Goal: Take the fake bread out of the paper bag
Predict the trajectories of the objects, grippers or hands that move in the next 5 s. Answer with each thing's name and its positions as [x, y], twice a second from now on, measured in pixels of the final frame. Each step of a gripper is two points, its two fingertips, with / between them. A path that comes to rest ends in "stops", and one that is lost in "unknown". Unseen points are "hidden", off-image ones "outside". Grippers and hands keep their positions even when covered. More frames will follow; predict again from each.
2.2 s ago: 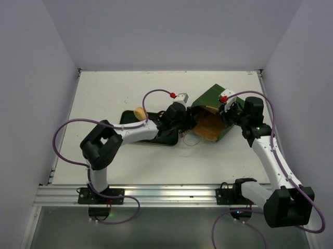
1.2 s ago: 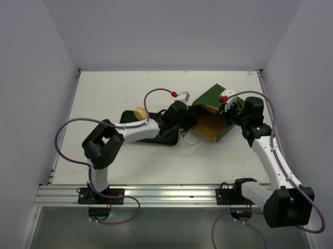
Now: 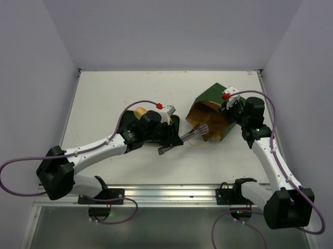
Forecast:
metal tongs: [184, 139] [168, 140] [146, 139] [134, 147] [135, 146] [136, 145] [136, 145] [137, 144] [137, 141] [148, 140] [170, 144]
brown fake croissant: [206, 129] [189, 124] [161, 115] [141, 127] [141, 128] [142, 128] [145, 128] [147, 129] [144, 130] [139, 130] [139, 130]
robot's left gripper: [180, 142]/[182, 143] [165, 141]/[167, 141] [141, 145]/[143, 143] [133, 151]/[135, 148] [134, 151]/[136, 148] [134, 151]/[138, 146] [134, 151]/[139, 146] [134, 150]/[140, 145] [133, 148]/[137, 144] [150, 141]/[152, 141] [170, 150]/[171, 150]
robot's right gripper: [220, 109]/[220, 109] [220, 108]/[221, 108] [220, 108]/[221, 108] [221, 108]/[221, 108] [221, 108]/[221, 108] [221, 108]/[221, 108] [220, 109]/[221, 108] [220, 109]/[221, 109] [220, 109]/[221, 109] [221, 110]/[221, 109] [217, 116]/[217, 116]

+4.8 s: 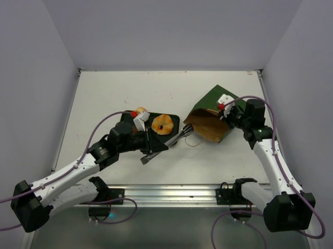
metal tongs: [167, 144] [178, 146] [190, 141] [198, 134] [204, 130] [208, 128] [212, 126] [213, 127] [206, 130] [199, 134] [190, 136]
robot's left gripper: [166, 147]/[167, 147] [177, 149]/[178, 149] [189, 143]/[191, 143] [196, 136]/[198, 134] [199, 134]/[202, 130] [202, 132]/[205, 128] [206, 130]/[209, 126] [208, 131]/[210, 129] [201, 134]/[204, 132] [196, 135]/[199, 133] [188, 140]/[190, 139]
robot's right gripper: [218, 115]/[219, 114] [215, 120]/[215, 120] [215, 120]/[215, 120] [214, 121]/[215, 121] [214, 121]/[214, 121] [214, 121]/[215, 120] [215, 121]/[215, 120] [216, 121]/[216, 120] [217, 118]/[217, 117] [219, 116]/[219, 116] [221, 114]/[221, 114]

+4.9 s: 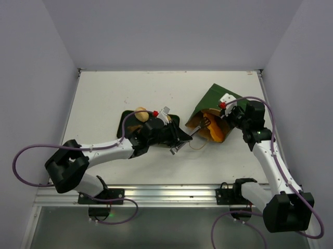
metal tongs: [190, 136] [186, 140] [180, 146] [168, 143] [153, 136] [146, 141] [146, 144] stops
long orange fake bread: [212, 126] [209, 129] [206, 134] [191, 127] [170, 114] [160, 120] [159, 124] [162, 121] stops
robot's left gripper: [189, 139]/[191, 138] [184, 144]/[186, 143] [180, 150]/[182, 149] [168, 153]/[170, 152] [152, 139]/[155, 137] [144, 144]/[147, 143] [145, 147]/[147, 146] [147, 144]/[149, 143] [148, 145]/[151, 144] [147, 146]/[149, 145] [146, 147]/[150, 145]

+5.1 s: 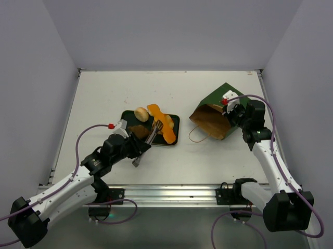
green paper bag: [220, 111] [220, 111] [220, 111] [220, 111] [220, 111] [219, 111] [218, 114] [217, 118] [218, 118] stops
metal tongs: [148, 144] [147, 145] [146, 145] [145, 146] [144, 148] [143, 146] [153, 148] [167, 156] [181, 152] [199, 136] [205, 132]
robot's left gripper: [146, 147]/[150, 145] [143, 150]/[148, 148] [142, 149]/[147, 148] [142, 150]/[147, 148] [141, 152]/[146, 150] [141, 149]/[144, 148] [152, 149]/[154, 150] [163, 161]/[164, 162] [178, 156]/[180, 156] [197, 139]/[200, 139] [204, 132]/[209, 131]
robot's right gripper: [224, 112]/[224, 111] [224, 112]/[224, 111] [224, 112]/[224, 111] [224, 112]/[224, 111] [224, 112]/[224, 111] [223, 112]/[224, 111] [219, 119]/[220, 118] [223, 122]/[223, 122] [222, 122]/[223, 122] [222, 119]/[223, 119] [222, 120]/[222, 119]

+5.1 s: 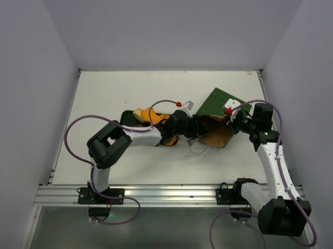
metal tongs: [206, 131] [207, 130] [210, 130] [213, 131] [213, 132] [206, 134] [207, 135] [209, 132] [210, 132] [212, 132] [215, 131]
robot's left gripper: [202, 133]/[207, 132] [202, 132]/[208, 131] [205, 132]/[210, 131] [208, 132]/[213, 131] [211, 133]/[212, 133] [205, 135]/[206, 135] [206, 136]/[209, 136] [206, 135]/[210, 134] [204, 134]/[210, 133] [204, 135]/[211, 135] [208, 134]/[214, 134]
robot's right gripper: [222, 120]/[222, 119] [222, 120]/[222, 119] [221, 120]/[222, 119] [221, 121]/[221, 120] [221, 120]/[222, 120] [221, 120]/[221, 119] [218, 124]/[218, 123] stops

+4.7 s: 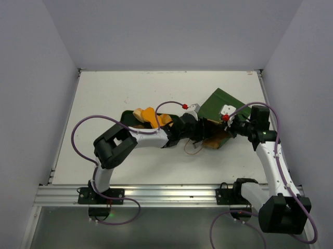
metal tongs: [213, 132] [216, 130] [212, 132] [201, 136] [194, 138] [185, 142] [160, 142] [140, 137] [126, 132] [124, 135] [123, 137]
fake bread slice: hidden hidden hidden [220, 122] [216, 122] [209, 124] [183, 119] [155, 111] [132, 105] [127, 112] [124, 116]
robot's left gripper: [206, 135]/[212, 134] [210, 134]/[215, 134] [208, 136]/[211, 136] [199, 138]/[201, 138] [192, 141]/[194, 141] [182, 146]/[185, 146] [158, 147]/[160, 147] [131, 134]/[134, 133] [126, 135]/[128, 132] [126, 135]/[126, 132] [126, 140]/[126, 136]
robot's right gripper: [217, 126]/[218, 125] [217, 126]/[218, 125] [217, 125]/[218, 125] [221, 119]/[221, 119] [223, 118]/[223, 117] stops

